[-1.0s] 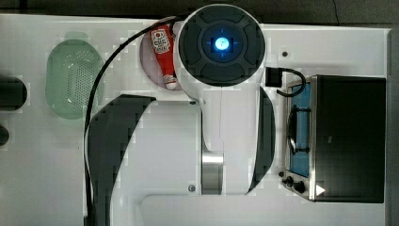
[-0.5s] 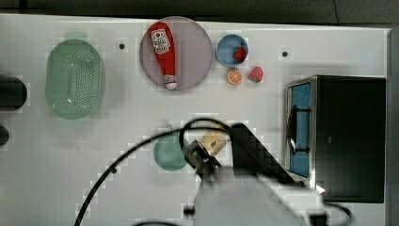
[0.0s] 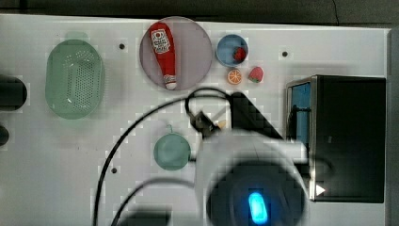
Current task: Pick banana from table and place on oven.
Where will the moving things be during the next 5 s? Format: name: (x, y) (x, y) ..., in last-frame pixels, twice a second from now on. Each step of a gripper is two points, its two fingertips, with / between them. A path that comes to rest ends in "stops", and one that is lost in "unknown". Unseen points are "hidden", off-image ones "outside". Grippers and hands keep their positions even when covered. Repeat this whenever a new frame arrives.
yellow peeled banana: (214, 139) hidden hidden (214, 139) (212, 140) (211, 139) (214, 133) (265, 137) hidden hidden (345, 133)
gripper: (236, 161)/(206, 126) (226, 145)/(207, 121) (219, 142)/(202, 122) (222, 142)/(207, 124) (214, 136)/(206, 127) (215, 140)/(208, 132) (225, 127)/(215, 116) (283, 137)/(272, 119) (354, 146)/(344, 132) (384, 171)/(368, 156) (388, 153)/(357, 131)

